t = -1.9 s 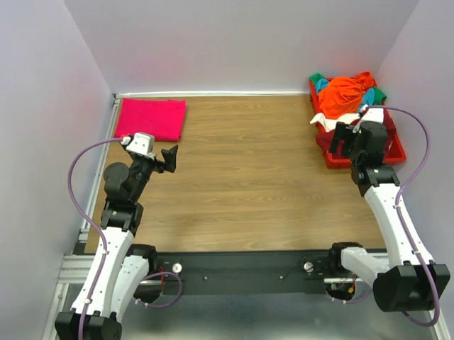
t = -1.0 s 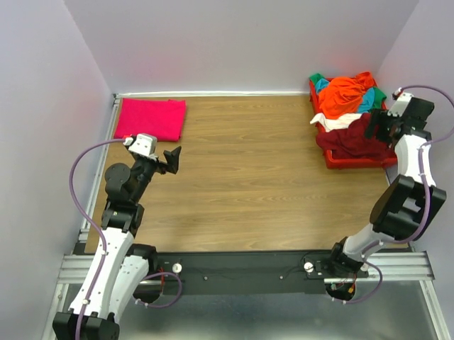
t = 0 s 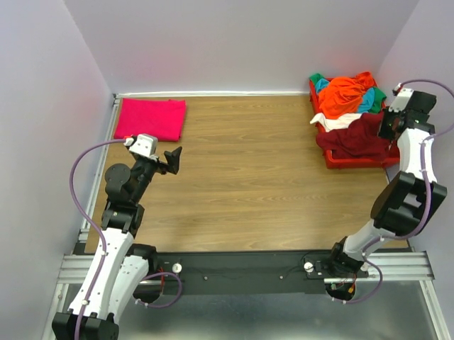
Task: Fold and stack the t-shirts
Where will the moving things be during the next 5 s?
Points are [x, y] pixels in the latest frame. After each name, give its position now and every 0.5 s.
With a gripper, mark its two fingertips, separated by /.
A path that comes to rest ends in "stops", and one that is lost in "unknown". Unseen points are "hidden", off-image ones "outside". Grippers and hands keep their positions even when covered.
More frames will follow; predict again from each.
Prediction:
dark red t-shirt: [356, 140] [356, 140] [364, 137] [347, 118] [311, 126] [270, 174] [258, 178] [254, 180] stops
robot's left gripper: [156, 137]/[180, 145] [158, 137]/[182, 146] [159, 138]/[183, 146] [159, 137]/[182, 146] [158, 137]/[182, 146] [159, 137]/[183, 148] [171, 139]/[193, 151] [220, 155]/[233, 169] [247, 151]/[259, 162] [248, 153]/[258, 162] [254, 161]/[254, 161]
robot's right gripper: [378, 132]/[378, 132] [364, 145]/[379, 147] [383, 121]/[383, 121] [360, 63]/[360, 63] [338, 54]/[338, 54] [251, 118]/[251, 118] [229, 131]/[245, 118] [266, 179]/[274, 164] [275, 208]/[279, 195] [278, 206]/[281, 194] [281, 198]/[281, 198]

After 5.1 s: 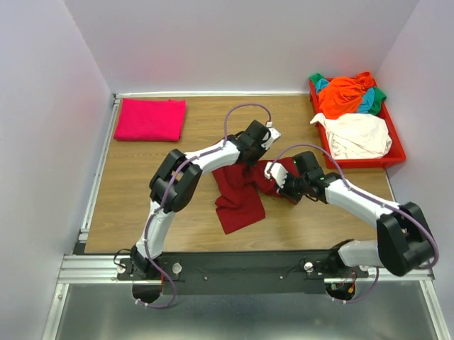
dark red t-shirt: [253, 181] [246, 180] [245, 168] [239, 167] [233, 159] [250, 143] [260, 168] [243, 202] [240, 208] stops
robot's left gripper: [252, 161]/[252, 161] [225, 139]/[225, 139] [189, 125]/[189, 125] [173, 130]/[173, 130] [161, 126]/[161, 126] [154, 120]/[154, 120] [125, 135]/[125, 135] [158, 148]/[164, 146] [155, 111]/[172, 108] [202, 149]/[216, 158] [200, 172]/[210, 193]
robot's right gripper: [281, 194]/[281, 194] [293, 169]/[293, 169] [309, 123]/[309, 123] [316, 111]/[316, 111] [331, 100]/[331, 100] [368, 70]/[368, 70] [395, 52]/[395, 52] [307, 124]/[307, 123] [293, 133]/[307, 122] [286, 175]/[293, 161] [286, 179]/[293, 165]

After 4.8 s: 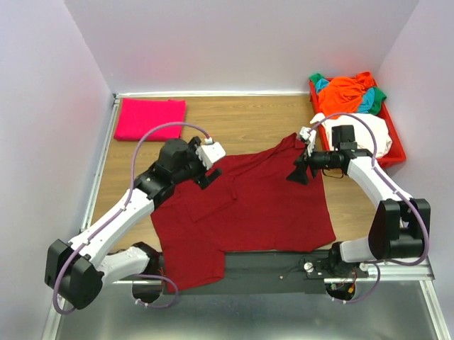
dark red t-shirt: [240, 208] [240, 208] [240, 208] [240, 208] [240, 208] [240, 208] [237, 202] [236, 198] stops
robot's left gripper: [205, 154]/[217, 174] [200, 194]/[200, 195] [199, 206]/[201, 213] [200, 212]/[202, 221] [201, 215]/[201, 215] [201, 200]/[201, 200] [182, 127]/[182, 127] [178, 80]/[188, 86] [164, 128]/[181, 135] [168, 142]/[185, 149] [170, 142]/[186, 149]
robot's right gripper: [286, 178]/[292, 164] [287, 179]/[293, 165] [287, 180]/[294, 166] [287, 180]/[294, 166] [287, 180]/[294, 166] [288, 180]/[295, 166] [289, 180]/[297, 166] [294, 165]/[304, 152] [299, 146]/[307, 140] [291, 148]/[299, 142] [294, 145]/[300, 141]

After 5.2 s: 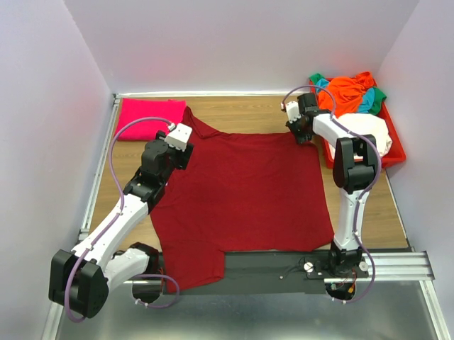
robot's left gripper: [170, 142]/[186, 149] [170, 142]/[187, 149] [179, 99]/[193, 105] [176, 92]/[184, 97] [185, 121]/[190, 123] [196, 126]/[209, 125] [200, 128]/[210, 125] [200, 134]/[208, 131] [201, 135]/[208, 132] [206, 130]/[206, 130] [211, 99]/[227, 97]
robot's right gripper: [298, 143]/[300, 141] [303, 135]/[303, 135] [302, 137]/[302, 137] [297, 138]/[297, 138] [296, 139]/[296, 139] [296, 140]/[296, 140] [297, 141]/[297, 141] stops

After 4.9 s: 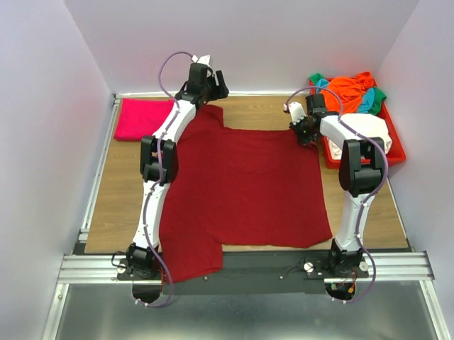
robot's left gripper: [212, 94]/[226, 91] [198, 95]/[210, 96] [209, 139]/[212, 139] [212, 158]/[215, 159] [207, 157]/[216, 158] [199, 127]/[206, 129] [192, 128]/[198, 131] [194, 126]/[199, 128] [195, 123]/[201, 125] [197, 121]/[202, 123] [198, 127]/[202, 128]

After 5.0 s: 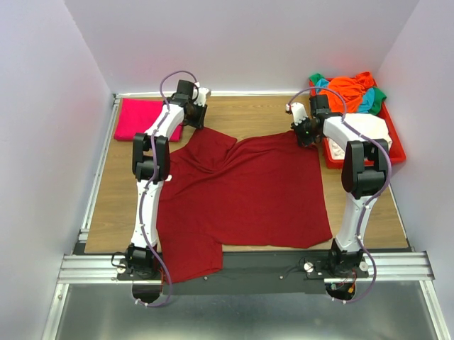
dark red t-shirt: [236, 198] [236, 198] [235, 196] [234, 189] [232, 167] [227, 130] [227, 141] [230, 167] [228, 175] [226, 165] [226, 165]
robot's left gripper: [198, 127]/[202, 128] [201, 128]/[201, 128] [195, 119]/[195, 119] [186, 98]/[186, 98] [165, 88]/[165, 88] [82, 75]/[82, 75] [10, 84]/[10, 84] [88, 74]/[88, 74] [150, 97]/[150, 97] [150, 76]/[150, 76] [154, 87]/[154, 87]
robot's right gripper: [298, 144]/[298, 144] [298, 144]/[298, 144] [299, 141]/[299, 141] [309, 120]/[309, 120] [320, 94]/[320, 94] [379, 46]/[379, 46] [445, 35]/[445, 35] [368, 60]/[368, 60] [307, 120]/[307, 120] [308, 110]/[308, 110] [307, 107]/[307, 107]

